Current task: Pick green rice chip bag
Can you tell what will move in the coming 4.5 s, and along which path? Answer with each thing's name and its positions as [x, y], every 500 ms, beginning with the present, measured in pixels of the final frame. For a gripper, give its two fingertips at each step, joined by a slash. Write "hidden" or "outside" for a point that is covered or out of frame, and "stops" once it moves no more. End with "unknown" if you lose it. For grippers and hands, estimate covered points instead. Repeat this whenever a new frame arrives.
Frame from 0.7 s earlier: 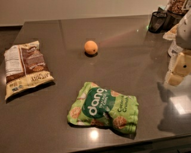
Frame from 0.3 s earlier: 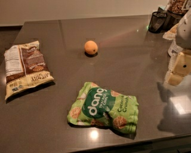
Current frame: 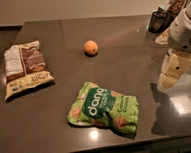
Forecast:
green rice chip bag: [103, 108] [103, 108] [103, 108] [103, 108] [103, 108] [103, 106] [103, 101] [102, 95] [101, 85] [100, 76]
robot gripper: [160, 89]/[156, 41] [147, 103]/[141, 55] [137, 114]/[131, 65] [130, 124]/[123, 73] [125, 127]/[118, 80] [121, 124]/[116, 84] [119, 112]/[115, 84] [118, 101]/[115, 84] [116, 88]/[115, 75] [116, 79]/[114, 66]

